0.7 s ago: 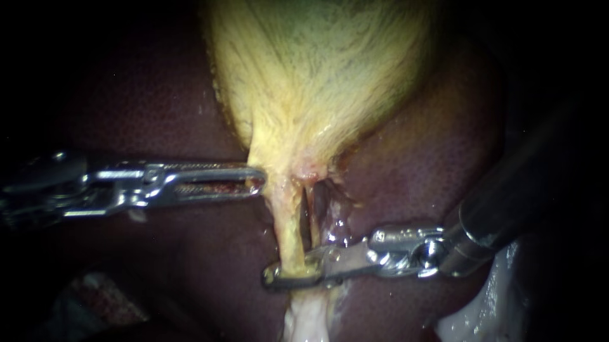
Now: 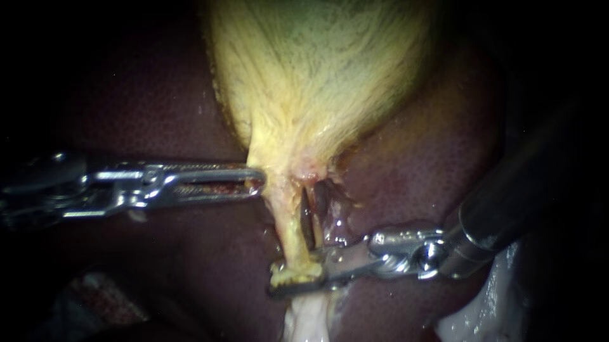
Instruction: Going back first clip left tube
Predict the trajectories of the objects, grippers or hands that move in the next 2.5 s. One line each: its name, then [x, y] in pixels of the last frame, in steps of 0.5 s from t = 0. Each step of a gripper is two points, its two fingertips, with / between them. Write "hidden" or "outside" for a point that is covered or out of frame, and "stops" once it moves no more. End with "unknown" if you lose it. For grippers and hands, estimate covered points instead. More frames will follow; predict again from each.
left gripper: [264, 174]/[263, 189] [260, 176]/[259, 191] [259, 177]/[258, 192] [269, 175]/[268, 190] [280, 174]/[279, 187] [290, 172]/[289, 185]
right gripper: [278, 261]/[268, 291] [301, 226]/[279, 283] [314, 232]/[310, 290] [337, 219]/[335, 280] [360, 206]/[360, 269] [383, 193]/[384, 259]

